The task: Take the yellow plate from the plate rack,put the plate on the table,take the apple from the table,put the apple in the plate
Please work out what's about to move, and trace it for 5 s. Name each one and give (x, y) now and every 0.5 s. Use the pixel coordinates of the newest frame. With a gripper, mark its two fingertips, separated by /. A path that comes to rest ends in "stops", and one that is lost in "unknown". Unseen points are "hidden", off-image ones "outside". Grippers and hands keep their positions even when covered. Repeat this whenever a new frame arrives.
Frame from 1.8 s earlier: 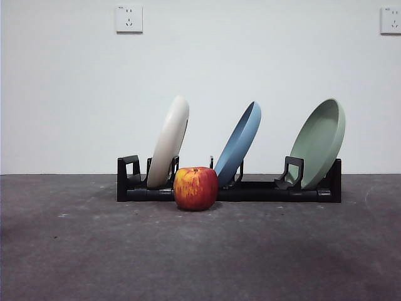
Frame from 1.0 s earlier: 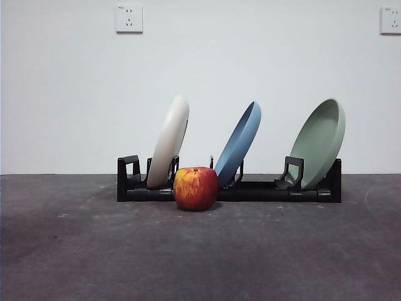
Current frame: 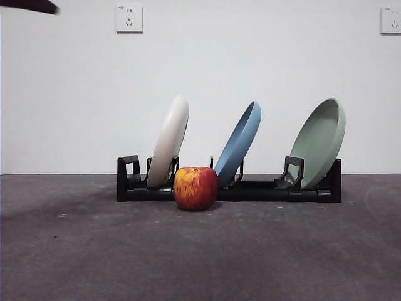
pale yellow plate: (169, 142) (169, 142) (168, 141) (162, 113) (138, 72) (110, 70) (141, 181) (159, 231) (162, 237) stops
left gripper: (58, 11)/(81, 0) (156, 86)/(189, 64) (167, 121)/(199, 110) (166, 84)/(184, 80) (151, 37)/(158, 38) (136, 45)/(141, 53) (155, 177)/(160, 189) (174, 227)/(188, 257) (183, 230)/(202, 270) outside outside
right gripper: outside outside outside outside outside outside outside outside outside (192, 83)/(249, 116) (183, 112)/(239, 137)

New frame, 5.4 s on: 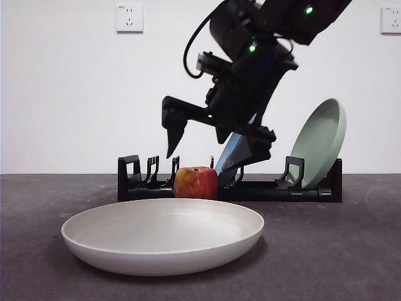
red and yellow apple: (196, 188) (196, 188) (196, 188) (195, 185) (181, 179) (177, 208) (183, 210) stops
right gripper: (167, 158)/(222, 171) (167, 171)/(221, 183) (171, 179)/(219, 187) (171, 181)/(216, 185) (149, 178)/(207, 174) (142, 210)/(206, 201) (148, 168)/(218, 169) (253, 49)/(297, 79) outside outside outside

